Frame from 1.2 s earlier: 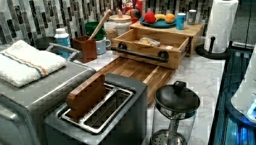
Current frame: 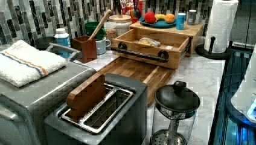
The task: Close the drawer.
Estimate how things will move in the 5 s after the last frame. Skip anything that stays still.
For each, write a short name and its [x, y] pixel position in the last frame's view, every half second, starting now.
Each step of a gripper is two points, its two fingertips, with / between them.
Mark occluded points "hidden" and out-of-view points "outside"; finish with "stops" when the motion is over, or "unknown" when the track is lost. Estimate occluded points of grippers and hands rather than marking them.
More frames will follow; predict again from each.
wooden drawer with black handle: [150, 47] [150, 47] [150, 47] [150, 47] [150, 47] [150, 47] [151, 47] [153, 45] [157, 42] [161, 39] [164, 36]
black robot gripper: [119, 8]/[134, 6] [113, 20]/[125, 18] [114, 33]/[117, 32] [123, 45]/[124, 45] [133, 57]/[135, 56] [140, 66]/[142, 65] [135, 63]/[136, 62] [135, 60]/[137, 59] [140, 55]/[141, 54] [144, 51]/[145, 50] [146, 48]/[148, 47]

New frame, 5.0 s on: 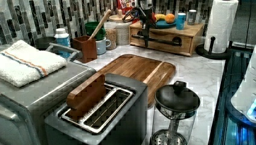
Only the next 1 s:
black robot gripper: [146, 48]/[148, 47] [148, 45]/[149, 44] [148, 42]/[150, 42]

